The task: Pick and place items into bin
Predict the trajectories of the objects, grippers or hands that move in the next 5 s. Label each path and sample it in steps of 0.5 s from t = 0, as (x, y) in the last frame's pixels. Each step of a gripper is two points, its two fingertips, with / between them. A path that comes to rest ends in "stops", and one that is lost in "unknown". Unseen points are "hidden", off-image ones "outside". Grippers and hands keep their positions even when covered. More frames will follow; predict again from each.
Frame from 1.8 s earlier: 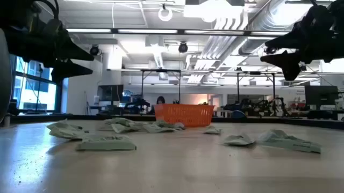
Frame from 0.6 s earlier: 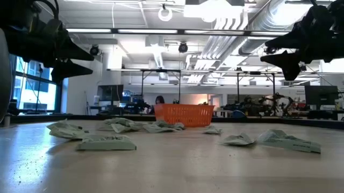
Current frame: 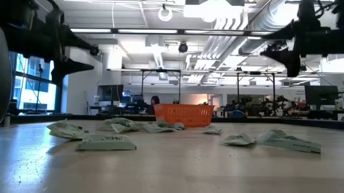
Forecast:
long pale green packet: (289, 142) (289, 142) (289, 142) (289, 142) (291, 140) (295, 121) (215, 101) hidden hidden hidden hidden
pale green packet: (67, 127) (67, 127) (67, 127) (67, 127) (67, 127) (67, 127) (67, 127) (67, 127) (67, 127) (73, 121) (87, 107)
robot's left gripper: (94, 68)/(95, 47) (96, 59)/(96, 35) (88, 75)/(92, 50) (87, 74)/(86, 50) (87, 74)/(85, 50) (89, 75)/(89, 54) (90, 77)/(93, 57) (93, 71)/(96, 51) (74, 79)/(57, 54) (72, 113)/(44, 109) (70, 129)/(59, 129)
robot's right gripper: (260, 38)/(260, 52) (270, 14)/(267, 29) (283, 49)/(294, 68) outside/(326, 129) (268, 158)/(267, 150) (294, 140)/(293, 140) (193, 88)/(194, 88) (175, 81)/(179, 85) (245, 105)/(234, 104) (266, 120)/(258, 114) (275, 120)/(270, 113)

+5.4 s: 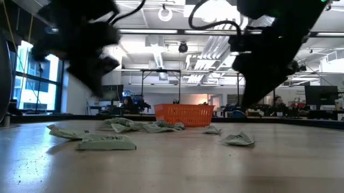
small crumpled green packet: (212, 130) (212, 130) (212, 130) (212, 130) (213, 130) (207, 119) (193, 91) hidden hidden hidden hidden
robot's left gripper: (108, 95)/(106, 95) (177, 86)/(177, 85) (149, 85)/(146, 77) (107, 82)/(110, 70) (93, 84)/(98, 71) (94, 83)/(98, 72) (105, 78)/(103, 69) (118, 91)/(112, 89) (142, 115)/(138, 117) (154, 120)/(149, 125) (154, 122)/(153, 122)
robot's right gripper: (244, 106)/(252, 102) (235, 68)/(242, 67) (241, 77)/(243, 71) (226, 114)/(211, 109) (219, 137)/(205, 132) (217, 124)/(216, 124) (192, 87)/(193, 87) (198, 81)/(201, 81) (229, 78)/(231, 78) (230, 77)/(234, 77) (230, 77)/(234, 77)

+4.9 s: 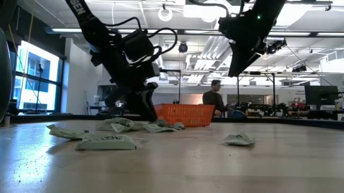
small crumpled green packet: (162, 124) (162, 124) (161, 123) (148, 121) (165, 99) hidden hidden hidden hidden hidden hidden
printed pale green packet: (238, 140) (238, 140) (238, 140) (238, 140) (238, 140) (238, 140) (234, 139) (226, 138) (219, 137) (200, 104) hidden
robot's left gripper: (157, 120)/(154, 121) (156, 119)/(148, 126) (158, 128)/(152, 132) (142, 129)/(141, 130) (174, 75)/(174, 75) (177, 90)/(178, 94) (152, 86)/(151, 85) (140, 76)/(138, 76) (131, 75)/(128, 75) (123, 69)/(121, 70) (109, 91)/(106, 93)
robot's right gripper: (230, 77)/(234, 77) (230, 77)/(234, 77) (230, 77)/(234, 77) (230, 77)/(234, 76) (233, 78)/(236, 76) (233, 78)/(236, 78) (255, 103)/(237, 102) (270, 143)/(235, 135) (238, 146)/(228, 143) (201, 92)/(201, 92) (189, 93)/(190, 93)

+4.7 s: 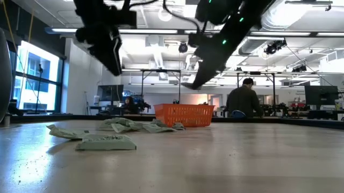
pale green packet: (112, 124) (112, 124) (112, 124) (112, 124) (115, 111) (128, 98) (174, 91) hidden hidden hidden hidden
small crumpled green packet: (125, 124) (125, 124) (125, 124) (125, 124) (125, 124) (125, 124) (125, 124) (125, 124) (125, 123) (130, 117) (137, 109)
robot's left gripper: (121, 74)/(119, 77) (115, 88)/(110, 88) (110, 113)/(101, 114) (112, 124)/(104, 122) (107, 126)/(106, 126) (131, 90)/(130, 90) (173, 95)/(174, 94) (130, 103)/(120, 102) (125, 119)/(114, 122) (128, 126)/(124, 128) (161, 85)/(160, 86)
robot's right gripper: (192, 89)/(192, 89) (190, 88)/(194, 89) (215, 87)/(214, 84) (225, 90)/(225, 87) (228, 91)/(229, 89) (226, 87)/(229, 84) (242, 80)/(246, 76) (248, 88)/(250, 82) (234, 92)/(235, 90) (232, 90)/(234, 90) (234, 92)/(238, 91)

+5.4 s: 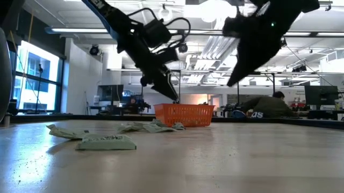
small crumpled green packet: (177, 126) (177, 126) (177, 126) (183, 126) (182, 127) (183, 126) (183, 126) (183, 126) (184, 126) stops
robot's left gripper: (178, 98)/(177, 99) (157, 70)/(155, 66) (118, 60)/(118, 58) (111, 62)/(108, 61) (109, 63)/(106, 62) (110, 62)/(108, 62) (103, 66)/(101, 63) stops
robot's right gripper: (228, 86)/(228, 87) (195, 91)/(200, 98) (172, 105)/(190, 109) (169, 130)/(191, 132) (180, 131)/(181, 131) (188, 76)/(189, 76) (174, 90)/(186, 95) (180, 117)/(197, 120) (179, 127)/(195, 129) (192, 129)/(200, 129) (193, 126)/(196, 126)

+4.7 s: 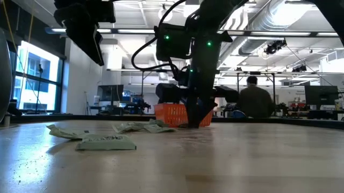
small crumpled green packet: (187, 126) (186, 126) (186, 126) (185, 125) (185, 125) (184, 118) (179, 91) hidden hidden hidden hidden
robot's left gripper: (103, 66)/(100, 63) (103, 65)/(100, 63) (107, 63)/(105, 61) (105, 64)/(103, 60) (105, 63)/(104, 59) (106, 63)/(105, 58) (109, 61)/(109, 56) (108, 61)/(110, 54) (116, 88)/(113, 81) (122, 109)/(122, 104) (138, 115)/(147, 111)
robot's right gripper: (195, 129)/(197, 129) (189, 114)/(189, 114) (187, 99)/(193, 101) (182, 123)/(199, 122) (181, 130)/(193, 127) (187, 129)/(188, 129) (177, 85)/(178, 85) (172, 93)/(182, 95) (196, 86)/(204, 84) (222, 96)/(225, 92) (222, 94)/(231, 91)

